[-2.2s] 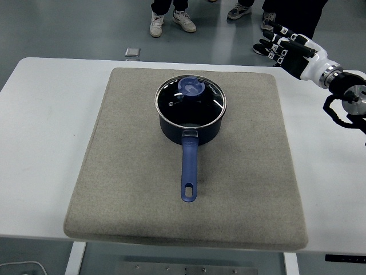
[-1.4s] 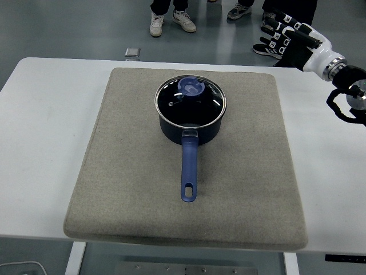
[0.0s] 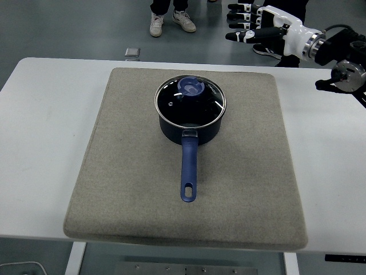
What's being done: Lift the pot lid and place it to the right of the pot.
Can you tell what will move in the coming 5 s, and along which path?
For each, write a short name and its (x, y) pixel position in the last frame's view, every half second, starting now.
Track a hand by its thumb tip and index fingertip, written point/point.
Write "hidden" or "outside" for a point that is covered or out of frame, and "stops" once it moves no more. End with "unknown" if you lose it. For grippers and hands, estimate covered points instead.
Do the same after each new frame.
white and black five-fingered robot hand: (226, 37)/(228, 6) (199, 70)/(187, 34) (199, 90)/(175, 57) (203, 94)/(175, 65) (206, 95)/(176, 69) (203, 98)/(173, 74) (202, 98)/(174, 77) (200, 98)/(175, 80) stops

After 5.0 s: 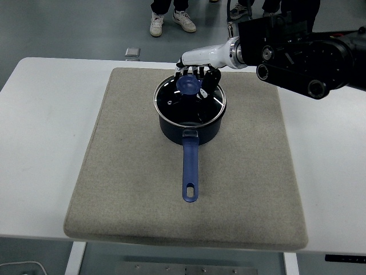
glass pot lid with blue knob: (189, 100) (189, 99) (204, 89) (242, 78) (264, 82) (268, 91) (259, 102) (257, 109) stops
white and black five-fingered robot hand: (199, 97)/(176, 80) (200, 95)/(175, 79) (214, 85)/(191, 69) (248, 76)/(230, 58) (271, 80)/(254, 62) (274, 89)/(260, 71) (265, 102)/(251, 84) (264, 107)/(249, 85) (251, 97)/(238, 67) (230, 68)/(228, 39) (247, 44)/(238, 19)

